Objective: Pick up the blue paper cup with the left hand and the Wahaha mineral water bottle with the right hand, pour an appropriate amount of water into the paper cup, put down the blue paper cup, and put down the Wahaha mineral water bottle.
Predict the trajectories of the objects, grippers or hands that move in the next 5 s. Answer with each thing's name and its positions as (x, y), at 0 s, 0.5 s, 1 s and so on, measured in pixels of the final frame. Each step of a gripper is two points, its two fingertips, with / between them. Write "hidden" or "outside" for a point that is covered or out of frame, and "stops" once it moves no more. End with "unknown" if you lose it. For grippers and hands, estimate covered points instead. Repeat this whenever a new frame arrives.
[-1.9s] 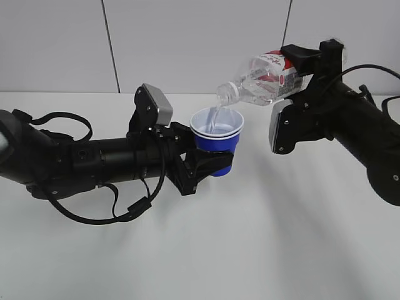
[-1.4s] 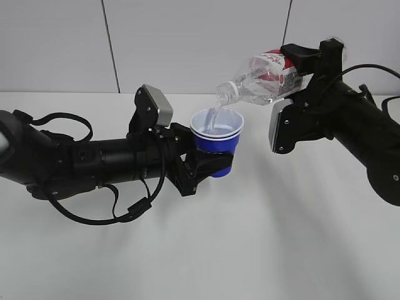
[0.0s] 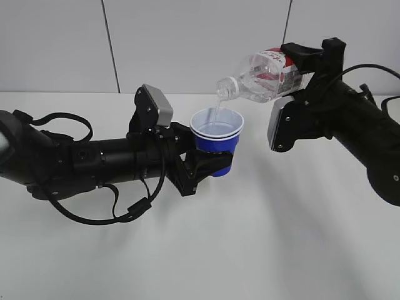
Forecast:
blue paper cup: (216, 141) (209, 130) (202, 119) (174, 100) (119, 87) (95, 97) (89, 108) (107, 124) (113, 130) (113, 134) (114, 137)
clear water bottle with red label: (281, 73) (293, 65) (305, 58) (322, 68) (343, 82) (350, 85) (349, 85) (346, 88) (339, 96) stops
robot's left gripper: (222, 147)/(235, 164) (219, 142)/(233, 157) (209, 128)/(225, 141) (177, 109)/(197, 119) (121, 95)/(145, 101) (100, 110)/(125, 114) (96, 126)/(120, 131) (110, 140)/(132, 145) (113, 141)/(135, 146) (115, 145)/(136, 148) (114, 150)/(135, 153)
robot's right gripper: (280, 74)/(285, 46) (277, 73)/(295, 45) (287, 65)/(316, 48) (297, 78)/(327, 66) (314, 93)/(346, 84) (322, 95)/(355, 87) (321, 95)/(353, 87) (319, 95)/(352, 87) (311, 108)/(342, 99) stops

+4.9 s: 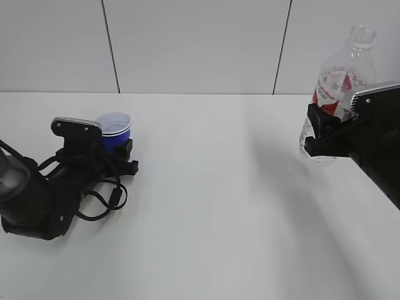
clear water bottle with red label: (338, 97) (338, 97) (338, 97) (338, 97) (338, 97) (336, 97) (335, 97) (334, 97) (331, 98) (327, 96) (321, 90)
robot's left gripper: (114, 150)/(135, 153) (114, 150)/(135, 153) (112, 150)/(136, 153) (110, 153)/(135, 157) (99, 156)/(125, 160) (79, 148)/(108, 156) (39, 120)/(73, 125) outside/(31, 109) outside outside outside
robot's right gripper: (311, 108)/(342, 99) (311, 108)/(342, 99) (311, 108)/(342, 99) (311, 108)/(342, 99) (311, 108)/(342, 99) (310, 108)/(341, 99) (309, 108)/(340, 99) (307, 108)/(338, 99) (306, 108)/(336, 99) (300, 106)/(330, 96) (299, 106)/(329, 96)

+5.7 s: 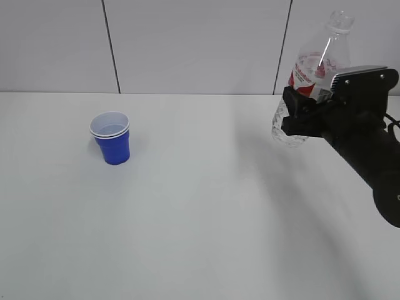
clear water bottle with red label: (312, 81) (289, 90) (279, 98) (278, 105) (273, 106) (272, 108) stops
robot's right gripper: (286, 91)/(314, 84) (263, 94)/(287, 87) (260, 109)/(283, 103) (259, 114)/(282, 107) (254, 115)/(279, 106) (253, 114)/(284, 102) (264, 144)/(296, 133) (281, 126)/(313, 116) (311, 98)/(349, 86) (363, 91)/outside outside

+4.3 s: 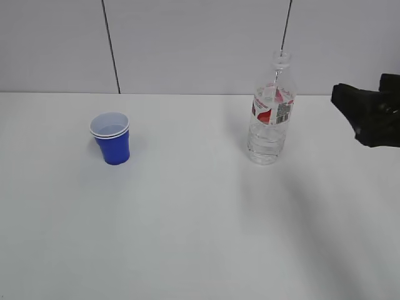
robot's right gripper: (337, 89)/(379, 76) outside outside outside stops

